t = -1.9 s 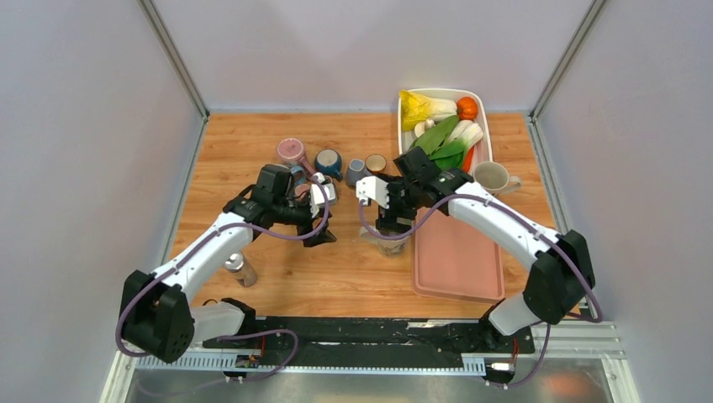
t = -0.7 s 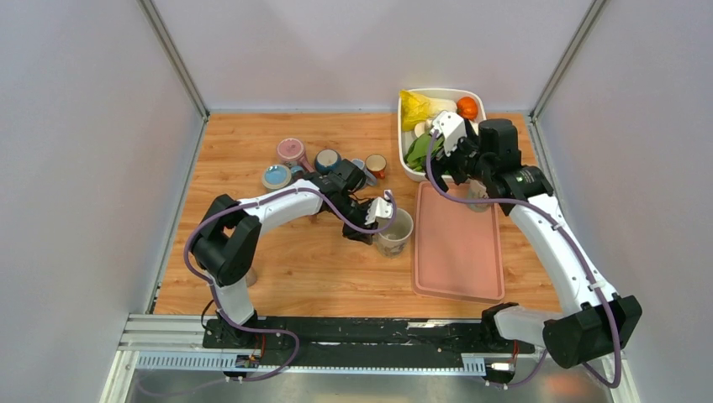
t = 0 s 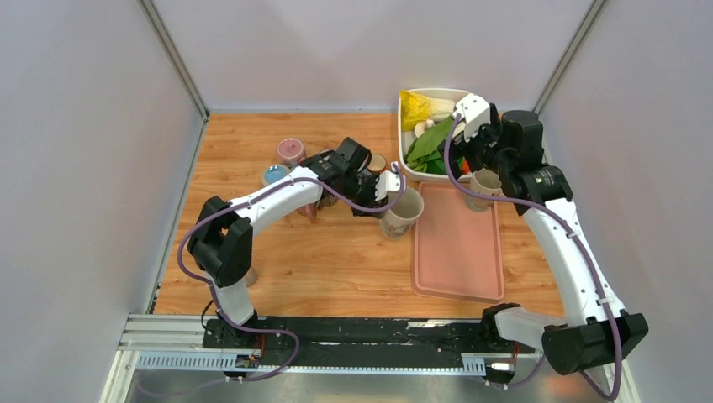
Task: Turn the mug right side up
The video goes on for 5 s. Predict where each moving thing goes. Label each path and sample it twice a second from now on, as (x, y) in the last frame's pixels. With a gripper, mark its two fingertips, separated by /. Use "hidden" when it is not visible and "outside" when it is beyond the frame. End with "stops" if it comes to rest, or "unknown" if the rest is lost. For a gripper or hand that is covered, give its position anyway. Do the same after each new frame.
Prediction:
cream patterned mug: (400, 212) (430, 182) (444, 179) stops
robot's left gripper: (382, 213)/(382, 217) (414, 185)/(415, 190) (430, 182)/(431, 186) (427, 189)/(428, 193) (433, 187)/(434, 191) (436, 183)/(437, 190) (435, 184)/(436, 189) (425, 185)/(426, 189) stops
robot's right gripper: (443, 157)/(474, 132) (453, 150)/(487, 129) (474, 134)/(512, 121) (470, 140)/(506, 127) (469, 144)/(505, 130) (469, 146)/(506, 133) (469, 147)/(505, 133) (468, 147)/(504, 134) (466, 152)/(501, 138) stops

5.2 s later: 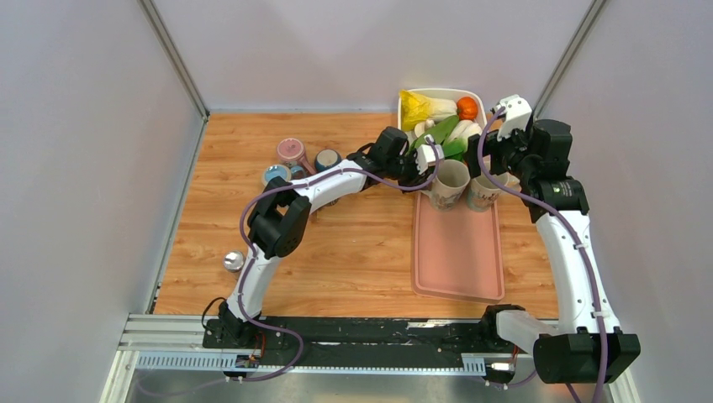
blue mug with yellow interior: (281, 185) (281, 185) (281, 185) (281, 185) (281, 185) (281, 185) (279, 190) (278, 196) (276, 201) (276, 201) (277, 208)
robot's left gripper: (426, 182)/(428, 186) (424, 169)/(429, 184) (393, 157)/(403, 179) (309, 172)/(327, 190) (239, 153)/(271, 155) (249, 163)/(273, 160) (265, 176)/(283, 172) (260, 190)/(273, 189) (252, 199)/(269, 199) (259, 172)/(276, 170) (268, 185)/(281, 184)
robot's right gripper: (465, 154)/(500, 141) (465, 156)/(499, 143) (450, 162)/(481, 146) (389, 167)/(410, 141) (372, 175)/(390, 147) (365, 179)/(382, 150) (365, 180)/(381, 151) (367, 186)/(382, 157) (369, 190)/(384, 160) stops

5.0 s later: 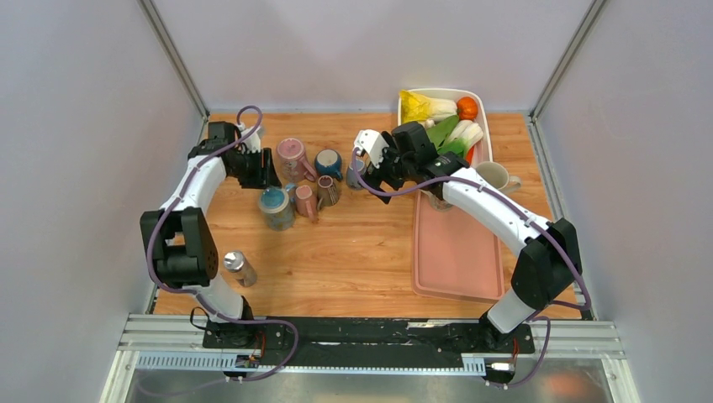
blue mug with yellow interior: (277, 208) (278, 224) (278, 225) (289, 231) (308, 241) (315, 237) (321, 233) (325, 230) (331, 229) (348, 209) (355, 171)
robot's left gripper: (268, 187)/(281, 186) (262, 202)/(279, 202) (261, 210)/(275, 211) (268, 212)/(273, 214) (294, 225)/(297, 228) (328, 204)/(332, 209) (295, 180)/(308, 186) (280, 187)/(293, 191) (276, 187)/(290, 193) (284, 187)/(297, 204) (306, 161)/(320, 186)
robot's right gripper: (371, 191)/(385, 162) (371, 191)/(385, 162) (372, 194)/(386, 164) (372, 195)/(386, 165) (374, 199)/(387, 169) (378, 222)/(381, 192) (357, 234)/(358, 206) (341, 242)/(343, 223) (344, 238)/(345, 232) (372, 229)/(372, 224) (367, 175)/(368, 174)

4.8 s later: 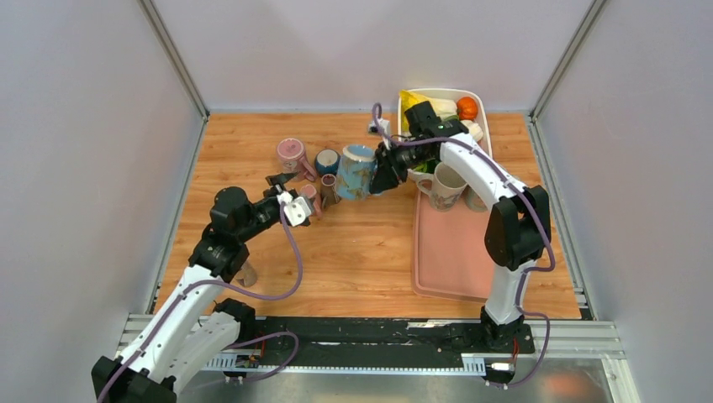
blue mug with yellow interior: (356, 173) (353, 168) (349, 164) (346, 175) (341, 191) (337, 208) (342, 213) (350, 214) (372, 215) (413, 220) (444, 224)
robot's left gripper: (301, 172)/(314, 197) (315, 151)/(328, 173) (326, 153)/(333, 166) (327, 156)/(327, 156) (319, 181)/(319, 181) (324, 202)/(324, 202) (327, 203)/(327, 203) (327, 198)/(331, 202) (320, 177)/(330, 186) (327, 178)/(335, 186) (326, 182)/(334, 189)
robot's right gripper: (372, 190)/(373, 188) (359, 171)/(360, 173) (357, 180)/(357, 183) (365, 167)/(364, 177) (384, 173)/(398, 149) (372, 222)/(371, 196) (361, 221)/(359, 205) (360, 215)/(360, 209) (395, 223)/(395, 217) (437, 234)/(438, 228) (480, 237)/(482, 232)

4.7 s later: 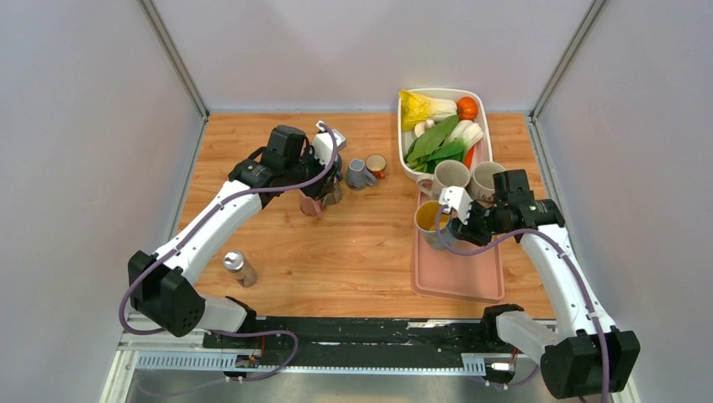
blue mug with yellow interior: (436, 225) (452, 223) (468, 220) (484, 218) stops
robot's left gripper: (327, 181)/(334, 188) (326, 183)/(333, 191) (325, 185)/(332, 192) (324, 187)/(331, 194) (323, 187)/(330, 194) (324, 188)/(331, 195) (324, 187)/(331, 194) (324, 187)/(331, 194) (324, 187)/(331, 194) (295, 163)/(313, 171) (282, 138)/(299, 140)
robot's right gripper: (457, 236)/(458, 230) (484, 243)/(486, 238) (493, 241)/(496, 236) (506, 234)/(512, 225) (506, 234)/(529, 211) (477, 226)/(495, 200) (480, 228)/(490, 208) (484, 229)/(489, 212) (482, 229)/(489, 208) (479, 197)/(495, 167) (449, 197)/(463, 167)

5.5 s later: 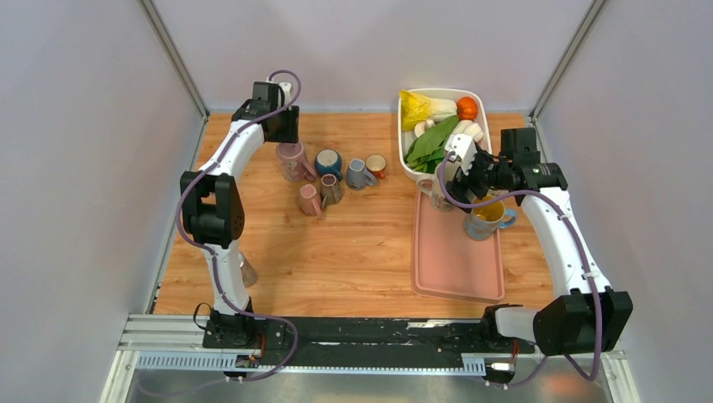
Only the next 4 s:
large pink mug: (294, 160) (291, 166) (280, 176) (276, 177) (274, 178) (269, 176) (262, 174) stops
robot's left gripper: (282, 138)/(297, 139) (275, 154)/(289, 154) (250, 165)/(263, 166) (251, 167)/(272, 165) (255, 173)/(277, 171) (240, 174)/(263, 173) (232, 190)/(256, 188) (242, 186)/(261, 185) (250, 192)/(262, 191)

